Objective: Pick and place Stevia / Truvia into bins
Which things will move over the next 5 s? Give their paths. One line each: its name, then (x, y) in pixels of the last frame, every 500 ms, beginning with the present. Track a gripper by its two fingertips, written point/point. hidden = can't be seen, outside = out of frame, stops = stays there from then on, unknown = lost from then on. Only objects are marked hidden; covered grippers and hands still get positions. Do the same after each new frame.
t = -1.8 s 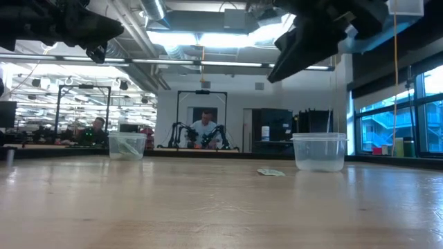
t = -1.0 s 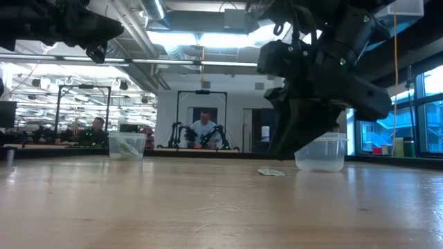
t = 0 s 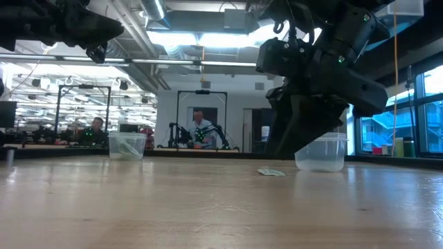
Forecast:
small sweetener packet: (271, 172) (271, 172) (271, 172) (270, 172) (271, 168) (271, 165) (276, 159) (295, 146) (314, 133) (326, 131) (328, 144)
robot's right gripper: (278, 164)/(268, 157) (274, 163)/(267, 158) (279, 186)/(270, 178) (279, 188)/(274, 184) (279, 187)/(276, 185) (272, 184)/(271, 182) (267, 163)/(266, 162) (280, 127)/(278, 127) (316, 100)/(315, 101) (326, 138)/(326, 138) (325, 140)/(324, 140)

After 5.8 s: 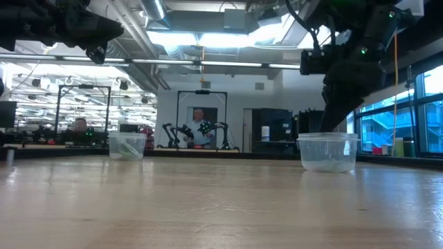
robot's left gripper: (123, 31)/(121, 28) (114, 13)/(111, 9) (102, 2)/outside (103, 1)/outside (110, 23)/(108, 20) (121, 49)/(121, 47) (118, 70)/(119, 69) (123, 71)/(124, 70) (123, 76)/(124, 74) stops
robot's right gripper: (322, 139)/(322, 138) (305, 82)/(304, 86) (323, 46)/(321, 53) (345, 39)/(342, 47) (353, 52)/(349, 60) (342, 71)/(343, 76) stops

